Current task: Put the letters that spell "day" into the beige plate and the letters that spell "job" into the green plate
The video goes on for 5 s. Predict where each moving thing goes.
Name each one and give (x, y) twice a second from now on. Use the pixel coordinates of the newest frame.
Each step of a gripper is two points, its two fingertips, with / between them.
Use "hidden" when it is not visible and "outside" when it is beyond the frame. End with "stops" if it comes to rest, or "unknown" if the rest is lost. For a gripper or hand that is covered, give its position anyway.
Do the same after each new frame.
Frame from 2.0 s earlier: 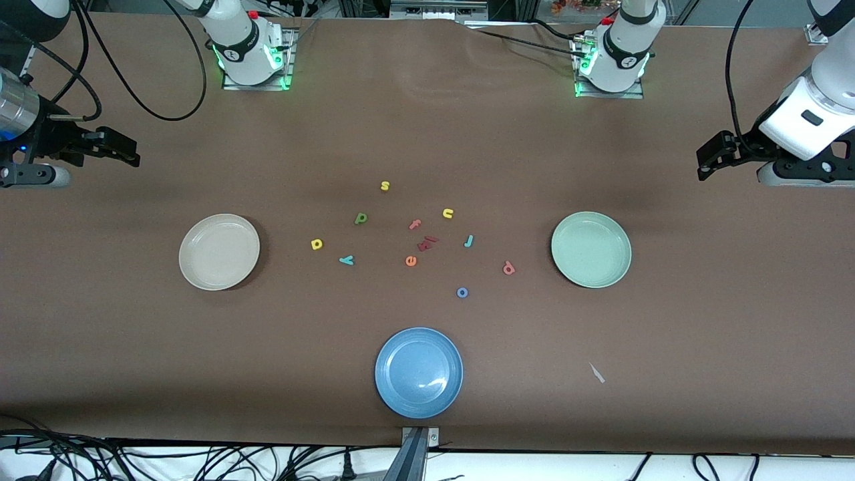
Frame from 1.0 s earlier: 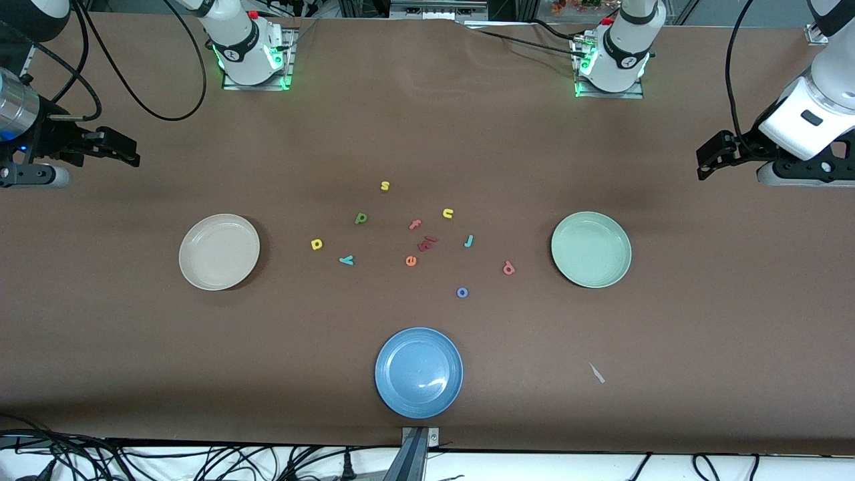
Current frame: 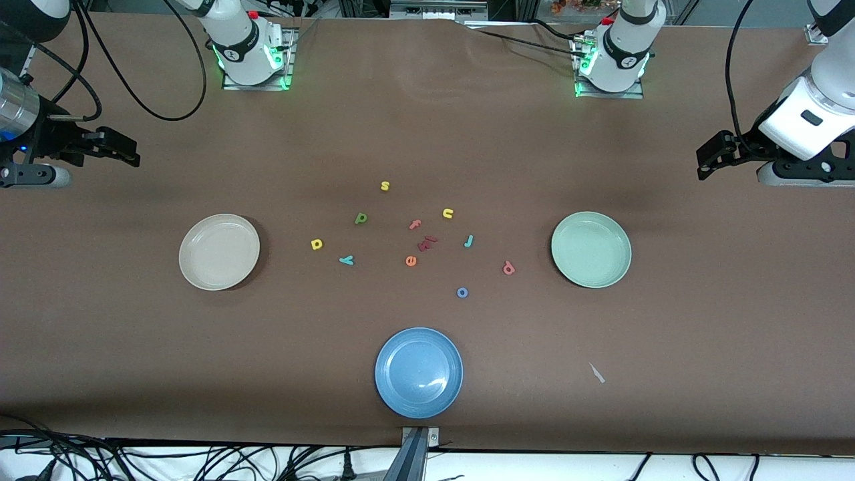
robot's right gripper: (85, 162)/(136, 162) (85, 162)/(136, 162) (85, 162)/(136, 162) (85, 162)/(137, 162) (85, 162)/(137, 162) (86, 162)/(137, 162) (86, 162)/(137, 162) (86, 162)/(137, 162) (86, 162)/(137, 162) (86, 162)/(137, 162) (111, 163)/(161, 161)

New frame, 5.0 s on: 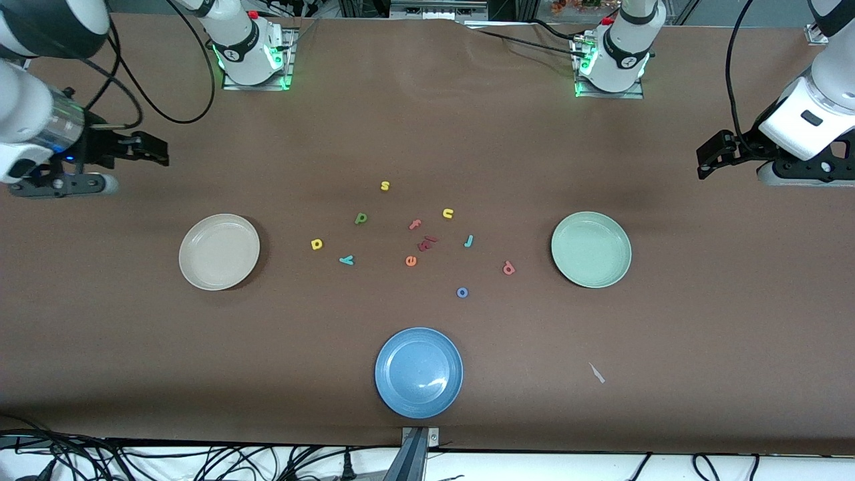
yellow letter d: (317, 244) (317, 244) (317, 244) (317, 244) (317, 244) hidden hidden hidden hidden (239, 249) (239, 249)
robot's left gripper: (703, 174)/(757, 175) (703, 174)/(757, 175) (705, 174)/(759, 175) (678, 192)/(726, 194) (598, 234)/(640, 243) (517, 256)/(556, 257) (501, 271)/(536, 261) (504, 271)/(520, 265) (499, 272)/(515, 266) (501, 270)/(510, 266) (519, 265)/(528, 261)
robot's right gripper: (116, 164)/(166, 161) (188, 190)/(235, 182) (252, 234)/(293, 228) (277, 251)/(313, 245) (295, 250)/(328, 244) (302, 250)/(328, 244) (312, 249)/(322, 247) (291, 251)/(302, 250) (235, 245)/(246, 244) (225, 248)/(255, 245) (287, 236)/(321, 241)

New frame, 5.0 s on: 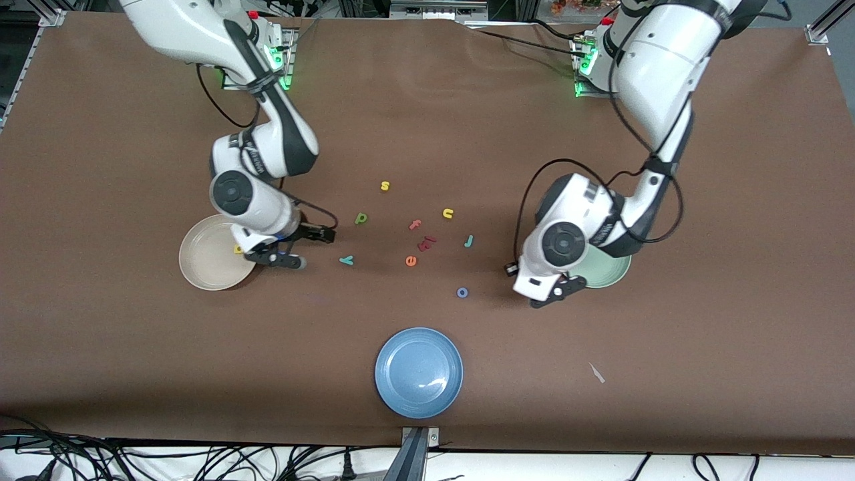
green letter a: (361, 218) (361, 218) (361, 218) hidden hidden hidden hidden hidden (210, 278) stops
robot's left gripper: (524, 264)/(533, 260) (568, 254)/(577, 251) (553, 252)/(579, 244) (492, 241)/(527, 235) (459, 233)/(492, 241) (464, 238)/(484, 245) (474, 243)/(477, 244) (532, 244)/(535, 245) (577, 248)/(581, 248) (556, 251)/(584, 255) (499, 260)/(537, 267)
robot's right gripper: (292, 234)/(326, 240) (332, 217)/(363, 229) (345, 211)/(375, 223) (356, 217)/(368, 222) (353, 223)/(361, 227) (281, 236)/(291, 238) (220, 245)/(231, 244) (227, 244)/(260, 239) (279, 246)/(312, 229) (315, 262)/(337, 234) (329, 269)/(346, 240)

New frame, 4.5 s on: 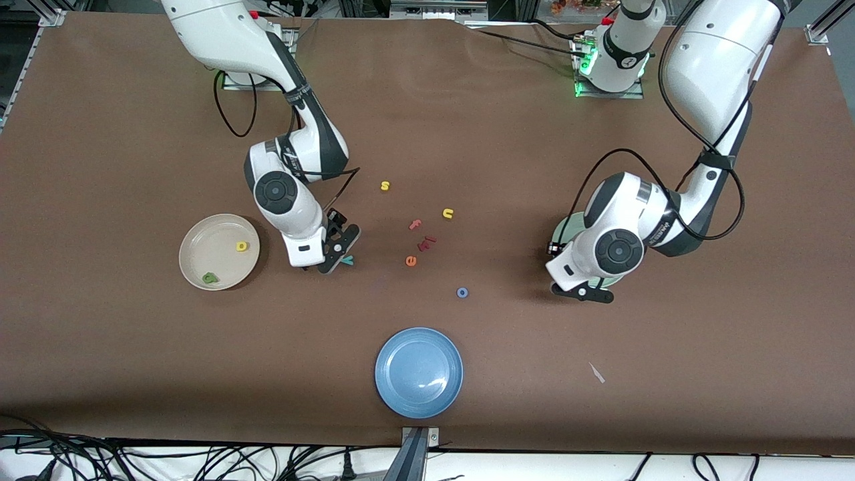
teal letter y: (346, 259) hidden hidden hidden hidden hidden (230, 253) hidden hidden hidden (230, 253)
blue letter o: (462, 291) hidden hidden hidden hidden hidden hidden hidden hidden hidden (586, 240)
robot's left gripper: (555, 251)/(583, 256) (497, 261)/(536, 268) (461, 293)/(497, 304) (446, 286)/(476, 298) (445, 286)/(471, 297) (457, 291)/(472, 298) (474, 297)/(483, 300) (536, 280)/(546, 283) (580, 247)/(590, 250) (578, 237)/(598, 244) (604, 227)/(648, 237)
robot's right gripper: (315, 262)/(338, 235) (329, 269)/(346, 240) (337, 268)/(347, 252) (343, 262)/(345, 258) (305, 256)/(308, 252) (238, 243)/(242, 240) (209, 248)/(225, 240) (226, 242)/(264, 234) (251, 230)/(291, 227) (222, 218)/(267, 212) (135, 192)/(186, 190)

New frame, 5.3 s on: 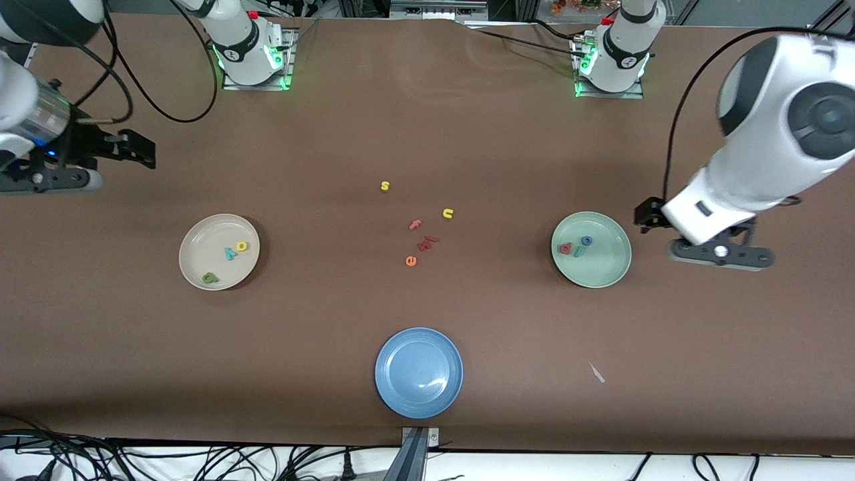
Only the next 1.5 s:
robot's left gripper: (649, 227)/(703, 233) (692, 191)/(746, 189) (691, 173)/(742, 171) (680, 168)/(732, 169)
robot's right gripper: (98, 165)/(151, 163) (85, 160)/(137, 156) (79, 170)/(133, 167) (82, 174)/(135, 171)

